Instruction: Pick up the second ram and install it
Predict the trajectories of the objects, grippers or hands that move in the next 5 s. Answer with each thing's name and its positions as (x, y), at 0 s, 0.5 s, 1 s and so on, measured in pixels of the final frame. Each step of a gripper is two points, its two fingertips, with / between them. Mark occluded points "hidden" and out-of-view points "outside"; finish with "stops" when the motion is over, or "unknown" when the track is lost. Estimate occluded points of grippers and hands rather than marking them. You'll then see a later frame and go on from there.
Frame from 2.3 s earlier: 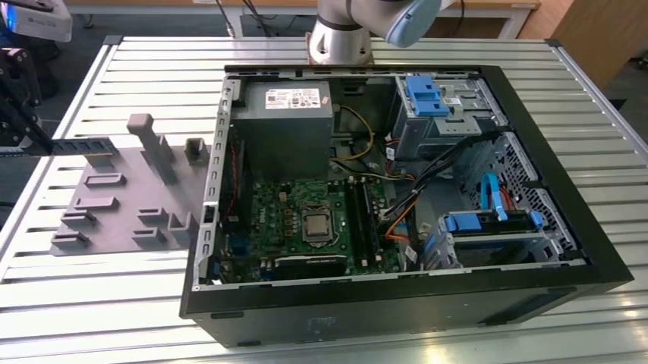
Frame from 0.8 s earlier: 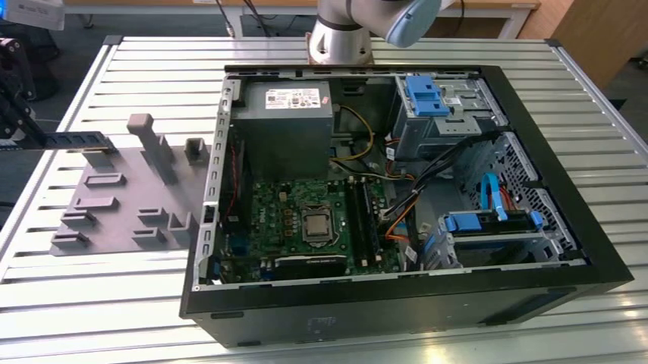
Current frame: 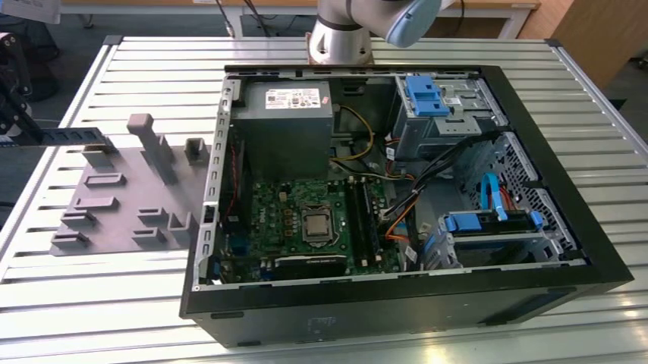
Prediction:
RAM stick: (39, 138) (37, 135) (35, 133) (33, 130) (32, 128) (30, 126) (32, 126) (33, 126) (34, 125) stops
gripper: (40, 143)/(38, 146) (37, 141)/(36, 144) (35, 138)/(34, 141) (32, 136)/(31, 138) (30, 133)/(29, 136) (29, 132)/(27, 134) (29, 131)/(27, 134) (30, 131)/(29, 134) (31, 131)/(30, 134) stops

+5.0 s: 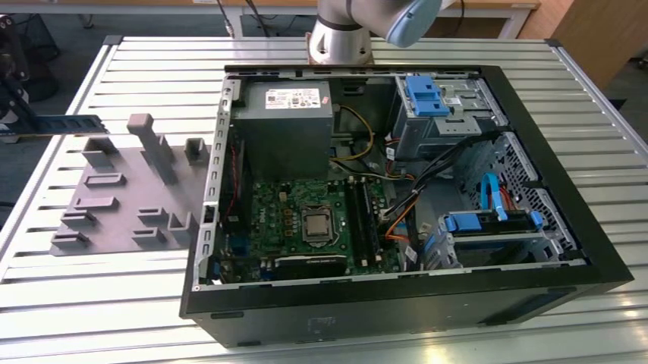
RAM stick: (38, 125) (41, 125) (43, 125) (44, 125) (46, 125) (47, 125) (49, 125) (51, 125) stops
gripper: (36, 131)/(34, 134) (38, 131)/(37, 134) (40, 131)/(39, 134) (42, 131)/(41, 134) (44, 131)/(42, 134) (45, 131)/(44, 134) (47, 131)/(46, 134) (48, 131)/(47, 134) stops

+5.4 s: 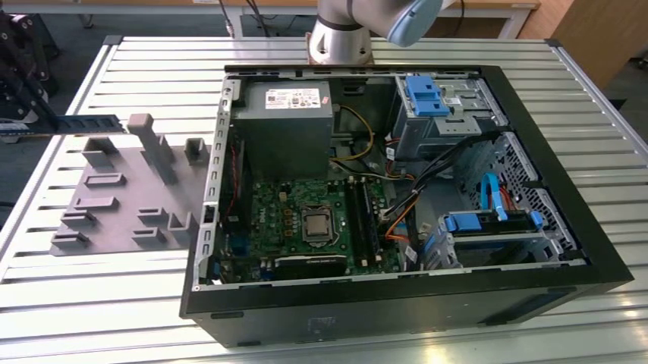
RAM stick: (57, 125) (58, 125) (60, 125) (62, 125) (64, 125) (66, 125) (68, 125) (69, 125) stops
gripper: (54, 131)/(53, 134) (56, 131)/(55, 134) (59, 131)/(58, 134) (61, 131)/(59, 134) (62, 131)/(61, 133) (64, 131)/(63, 133) (65, 131)/(64, 133) (66, 131)/(65, 133) stops

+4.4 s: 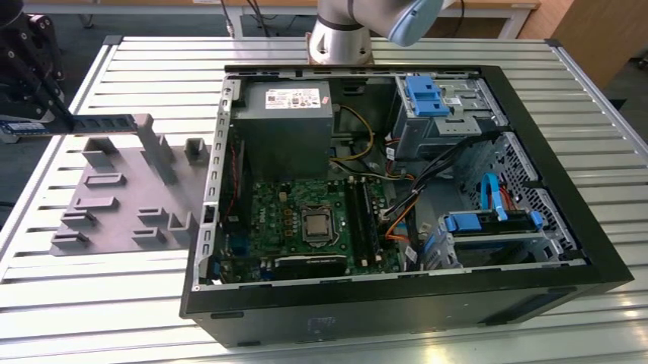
RAM stick: (72, 125) (73, 125) (75, 125) (76, 124) (78, 124) (80, 124) (82, 124) (84, 124) (86, 124) stops
gripper: (69, 131)/(68, 133) (71, 131)/(69, 133) (72, 131)/(71, 133) (74, 131)/(73, 133) (75, 131)/(74, 133) (78, 131)/(77, 133) (80, 130)/(79, 133) (83, 130)/(82, 133) (85, 130)/(84, 133) stops

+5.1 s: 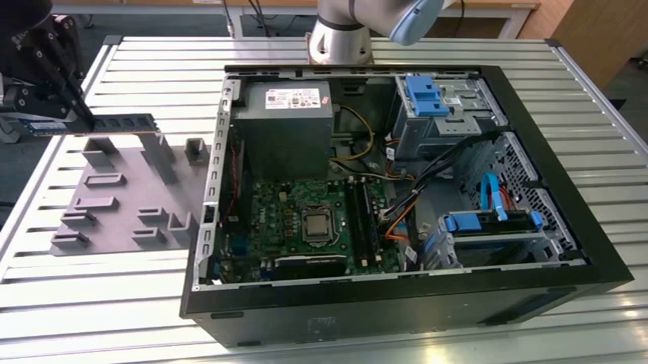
RAM stick: (91, 124) (93, 124) (96, 124) (99, 124) (102, 124) (104, 124) (108, 124) (111, 124) (114, 123) (117, 123) (120, 123)
gripper: (89, 130)/(88, 133) (91, 130)/(90, 133) (93, 130)/(92, 133) (95, 130)/(95, 133) (99, 130)/(98, 133) (102, 130)/(101, 133) (105, 130)/(104, 133) (109, 130)/(108, 133) (112, 130)/(111, 133) (114, 130)/(113, 132) (117, 130)/(116, 132)

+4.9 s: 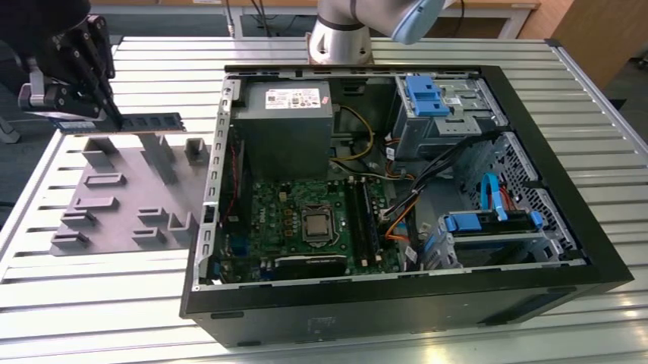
RAM stick: (119, 123) (122, 123) (125, 123) (127, 123) (130, 123) (133, 123) (135, 123) (138, 123) stops
gripper: (116, 130)/(116, 132) (119, 130)/(118, 132) (121, 130)/(120, 132) (124, 130)/(123, 132) (127, 130)/(126, 132) (130, 130)/(129, 132) (133, 130)/(132, 132) (135, 129)/(134, 132) (137, 129)/(136, 132) stops

